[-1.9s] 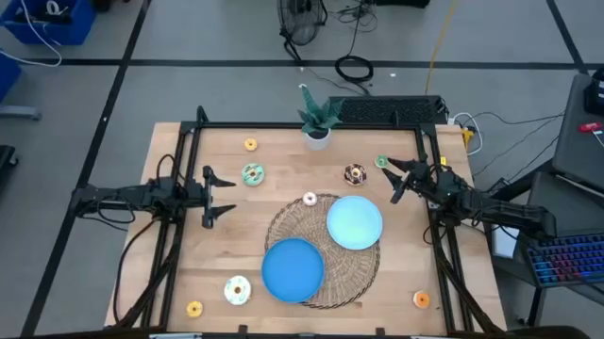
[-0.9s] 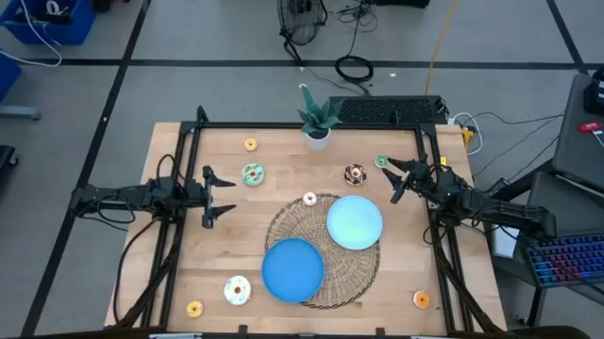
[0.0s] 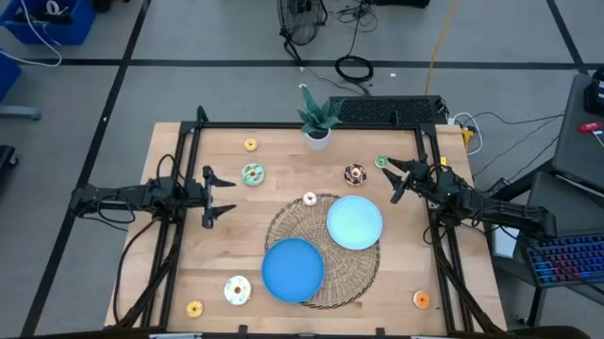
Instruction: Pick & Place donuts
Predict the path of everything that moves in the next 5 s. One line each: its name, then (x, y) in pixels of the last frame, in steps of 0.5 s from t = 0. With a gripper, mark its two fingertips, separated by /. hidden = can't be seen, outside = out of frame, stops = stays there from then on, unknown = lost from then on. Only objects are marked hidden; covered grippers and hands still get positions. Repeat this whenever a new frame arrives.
robot's right gripper: (383, 168)/(388, 161) (383, 168)/(388, 161) (383, 168)/(388, 161) (383, 168)/(388, 161) (383, 168)/(388, 161) (383, 168)/(388, 161) (383, 168)/(388, 161) (383, 168)/(388, 161) (383, 168)/(388, 161) (383, 167)/(388, 162) (385, 208)/(380, 204)

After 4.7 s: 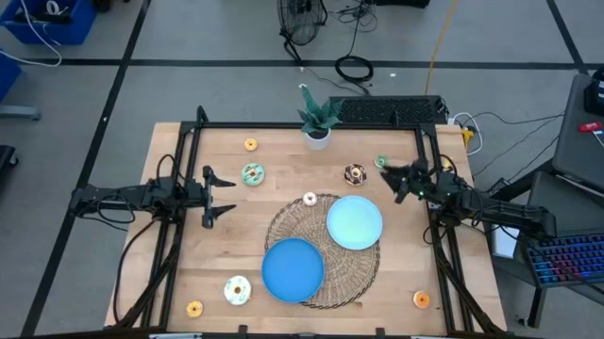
small orange donut: (421, 299) (421, 299) (421, 299) hidden hidden hidden hidden hidden hidden hidden (345, 255)
robot's right gripper: (379, 174)/(382, 170) (384, 226)/(379, 223) (392, 301)/(399, 296) (411, 314)/(418, 310) (417, 314)/(424, 311) (419, 304)/(428, 300) (415, 308)/(427, 303) (418, 305)/(424, 303) (412, 301)/(412, 301) (391, 293)/(391, 293) (350, 266)/(350, 266)

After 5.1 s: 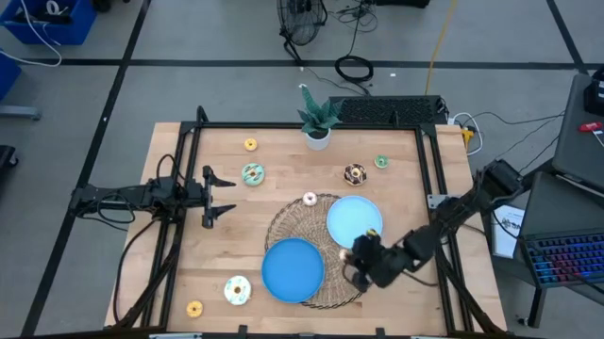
small orange donut: (345, 255) (315, 218) (303, 223) (306, 221) (310, 189) (315, 176) (321, 184) (334, 195) hidden hidden hidden
robot's right gripper: (342, 258)/(342, 258) (309, 215)/(309, 215) (304, 228)/(304, 228) (308, 223)/(308, 222) (312, 186)/(312, 186) (315, 175)/(316, 174) (319, 189)/(319, 188) (332, 198)/(332, 198) (344, 215)/(345, 215) (360, 220)/(361, 219) (358, 222)/(362, 216)

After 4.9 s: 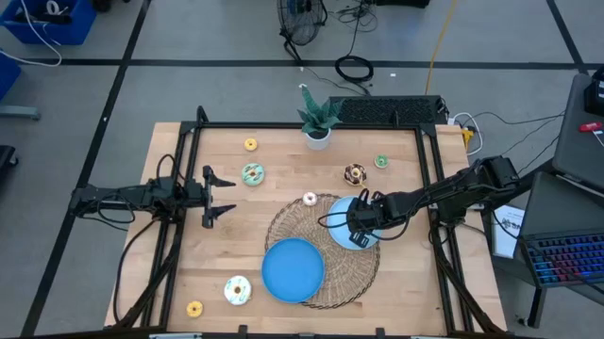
robot's right gripper: (359, 221)/(361, 218) (356, 225)/(362, 215) (356, 228)/(361, 220) (354, 222)/(360, 215) (353, 215)/(358, 206) (345, 192)/(350, 182) (342, 166)/(351, 157) (352, 149)/(361, 142) (368, 141)/(378, 135) (386, 128)/(397, 123) (407, 126)/(418, 119)

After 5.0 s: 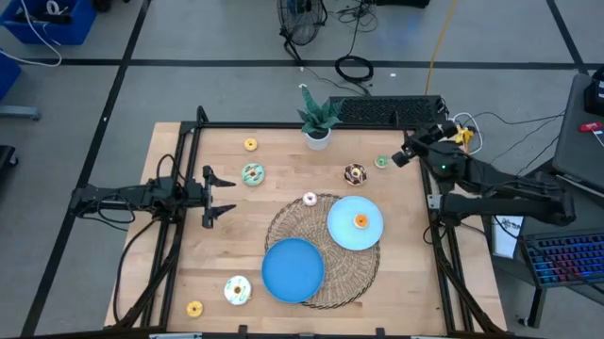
robot's right gripper: (407, 126)/(418, 119) (389, 134)/(397, 125) (425, 130)/(436, 124) (421, 141)/(431, 135) (397, 159)/(406, 155) (383, 158)/(391, 153) (377, 164)/(387, 156) stops

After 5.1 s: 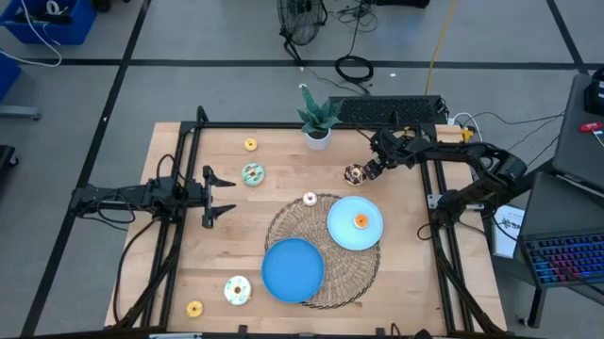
small green donut: hidden hidden hidden hidden hidden hidden hidden hidden (358, 167) (349, 175) (346, 200)
robot's right gripper: (372, 164)/(384, 156) (373, 163)/(384, 156) (373, 163)/(383, 156) (372, 164)/(383, 157) (372, 165)/(382, 158) (373, 165)/(383, 159) (375, 163)/(381, 160) (370, 162)/(376, 159) (362, 162)/(367, 158) (347, 181)/(349, 175) (342, 205)/(343, 198)

